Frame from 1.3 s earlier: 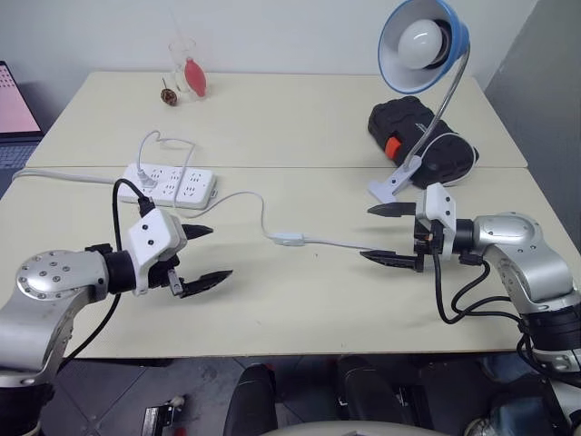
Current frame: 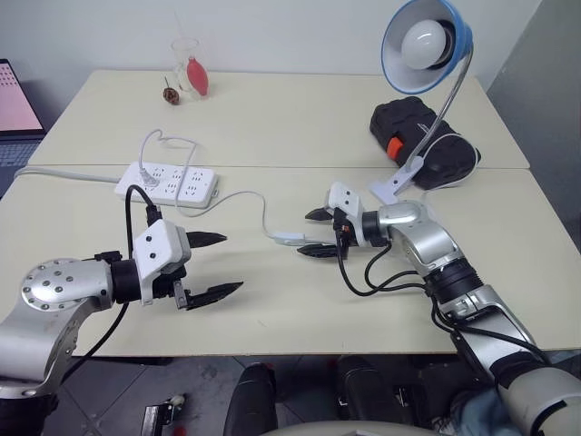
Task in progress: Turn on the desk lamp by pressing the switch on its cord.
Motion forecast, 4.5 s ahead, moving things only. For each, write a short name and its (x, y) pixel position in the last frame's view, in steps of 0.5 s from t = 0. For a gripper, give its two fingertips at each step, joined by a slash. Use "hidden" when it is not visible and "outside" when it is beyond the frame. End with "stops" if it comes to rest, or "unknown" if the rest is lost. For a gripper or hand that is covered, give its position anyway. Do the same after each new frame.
white inline cord switch: (290, 239) (290, 238) (295, 239) (298, 248) (298, 252) (297, 251) (298, 252) (295, 253) (294, 239) (294, 229)
left gripper: (227, 238)/(243, 282) (227, 235)/(244, 280) (231, 230)/(248, 274) (267, 230)/(280, 274) (286, 230)/(298, 272) (298, 244)/(302, 260) (298, 246)/(302, 261) (288, 242)/(295, 273) (260, 237)/(273, 277) (242, 234)/(260, 272)
right gripper: (304, 216)/(297, 250) (303, 225)/(298, 247) (306, 233)/(303, 243) (309, 240)/(308, 253) (310, 243)/(309, 256) (309, 243)/(308, 256) (310, 243)/(309, 256) (307, 244)/(306, 257) (304, 232)/(303, 243) (305, 223)/(304, 236)

